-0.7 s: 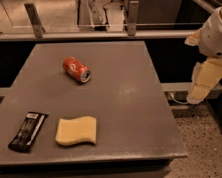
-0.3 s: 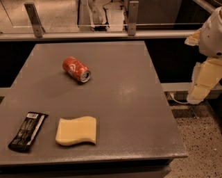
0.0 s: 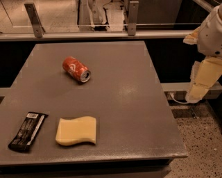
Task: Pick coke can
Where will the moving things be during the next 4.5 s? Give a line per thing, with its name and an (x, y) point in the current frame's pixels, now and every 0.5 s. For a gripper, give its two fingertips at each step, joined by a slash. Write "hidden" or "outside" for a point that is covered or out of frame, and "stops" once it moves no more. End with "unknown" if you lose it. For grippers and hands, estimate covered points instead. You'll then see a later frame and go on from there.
red coke can: (77, 70) (77, 70) (77, 70) (77, 70) (77, 70) (77, 70) (77, 70) (75, 70) (78, 66) (81, 61)
robot gripper: (191, 101)/(185, 41) (156, 92)/(145, 37) (123, 89)/(111, 40) (102, 90)/(90, 44) (101, 89)/(89, 44) (87, 84)/(84, 46) (77, 84)/(80, 54) (74, 85)/(79, 66) (78, 80)/(82, 66) (82, 75)/(86, 63)

